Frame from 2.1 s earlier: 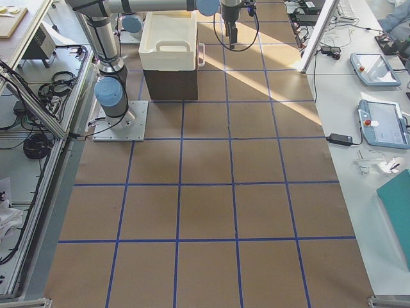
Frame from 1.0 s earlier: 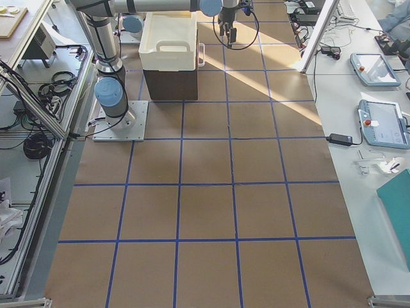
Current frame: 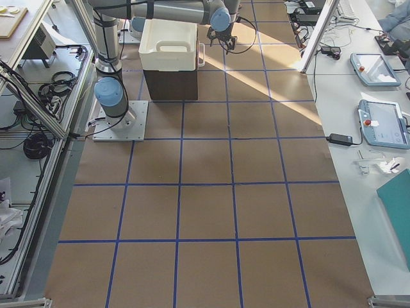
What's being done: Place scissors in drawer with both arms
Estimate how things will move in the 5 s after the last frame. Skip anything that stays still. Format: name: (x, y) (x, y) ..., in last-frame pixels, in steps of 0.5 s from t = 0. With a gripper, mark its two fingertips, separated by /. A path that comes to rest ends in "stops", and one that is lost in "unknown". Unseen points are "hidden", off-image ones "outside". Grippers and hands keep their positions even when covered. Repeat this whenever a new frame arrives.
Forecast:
wooden drawer with white handle: (183, 57) (183, 57) (183, 57) (183, 57) (183, 57) (183, 57) (184, 57) (185, 57) (187, 57) (190, 57) (194, 57)
robot's left gripper: outside outside outside outside/(227, 1) (240, 4)/(228, 6) (241, 7)/(230, 9) (240, 11)/(230, 12) (238, 12)/(232, 12) (238, 12)/(233, 12) (240, 7)/(236, 7) (239, 4)/(235, 4)
robot's right gripper: (212, 47)/(226, 54) (208, 50)/(224, 55) (204, 53)/(220, 56) (203, 54)/(218, 57) (203, 55)/(218, 58) (202, 55)/(217, 58) (203, 56)/(217, 59) (204, 56)/(219, 59) (207, 57)/(222, 59) (209, 57)/(224, 59) (211, 57)/(226, 59)

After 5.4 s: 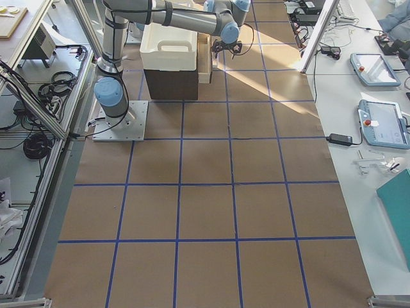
wooden drawer with white handle: (196, 58) (201, 58) (204, 58) (208, 58) (211, 58) (213, 58) stops
robot's right gripper: (216, 58)/(231, 59) (220, 59)/(235, 59) (224, 59)/(239, 59) (228, 58)/(243, 59) (232, 59)/(247, 59) (233, 58)/(248, 58) (234, 60)/(250, 60) (235, 58)/(251, 58) (232, 50)/(247, 50) (226, 44)/(244, 47) (220, 41)/(237, 49)

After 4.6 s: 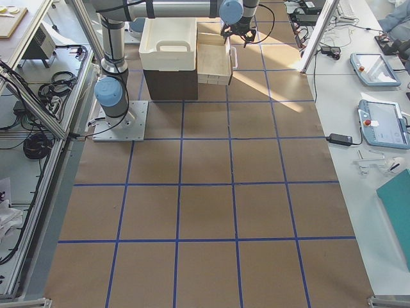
orange-handled scissors: hidden hidden hidden hidden (214, 36) (213, 42) (212, 48) (211, 54) stops
robot's left gripper: (238, 4)/(234, 4) (237, 7)/(232, 7) (229, 16)/(224, 17) (221, 29)/(216, 29) (216, 38)/(211, 38) (216, 44)/(211, 44) (215, 48)/(210, 47) (215, 49)/(208, 49) (218, 42)/(206, 42) (221, 17)/(211, 22) outside
robot's right gripper: (225, 43)/(243, 47) (220, 41)/(237, 50) (221, 37)/(234, 49) (226, 36)/(235, 49) (228, 36)/(234, 49) (229, 38)/(234, 51) stops

